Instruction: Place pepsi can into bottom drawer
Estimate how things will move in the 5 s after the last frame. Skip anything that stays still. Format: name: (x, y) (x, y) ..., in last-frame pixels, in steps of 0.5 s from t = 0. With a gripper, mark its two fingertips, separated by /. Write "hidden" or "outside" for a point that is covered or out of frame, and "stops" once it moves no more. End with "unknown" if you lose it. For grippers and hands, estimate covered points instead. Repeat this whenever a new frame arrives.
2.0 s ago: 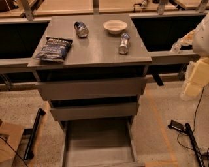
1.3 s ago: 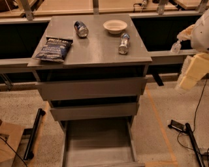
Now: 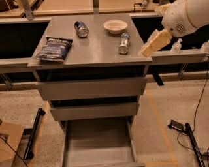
robot gripper: (141, 54)/(156, 10) (122, 48)/(138, 13) (103, 42)/(120, 16) (89, 38)/(107, 18) (85, 38)/(104, 20) (82, 38)/(100, 22) (78, 38)/(95, 23) (75, 36)/(91, 25) (72, 37)/(88, 27) (73, 35)/(86, 27) (75, 32)/(83, 27)

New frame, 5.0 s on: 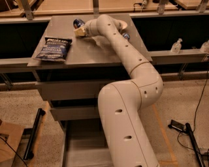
blue pepsi can: (80, 27) (81, 17) (87, 11) (97, 6) (100, 3) (96, 9) (93, 22) (89, 38) (85, 52) (80, 76) (79, 89)
robot gripper: (75, 32)/(83, 27) (77, 24)/(84, 17) (83, 18)/(90, 10) (92, 13)/(97, 3) (95, 8)/(100, 0) (92, 17)/(96, 4) (89, 30)/(94, 16) (86, 46)/(90, 31) (80, 61)/(86, 46) (75, 86)/(81, 72) (74, 99)/(80, 85)

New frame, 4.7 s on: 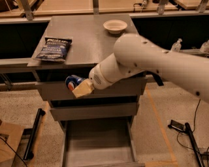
blue pepsi can: (79, 85) (80, 91) (81, 100) (84, 112) (89, 127) (89, 129) (91, 131) (94, 135) (96, 140) (98, 145) (98, 146)
robot gripper: (74, 95)/(80, 81) (74, 101)/(80, 88) (76, 109)/(82, 97) (80, 119)/(85, 108) (86, 134)/(90, 124) (86, 137)/(90, 127) (88, 138)/(92, 129) (91, 142)/(95, 133) (93, 146)/(97, 138) (95, 149)/(99, 142) (95, 151)/(101, 143)

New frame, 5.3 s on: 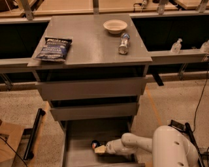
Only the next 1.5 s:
blue pepsi can: (98, 147) (97, 151) (96, 154) (96, 156)
robot gripper: (95, 151)/(102, 144) (94, 151)/(104, 144) (93, 152)/(106, 144) (93, 152)/(107, 144)

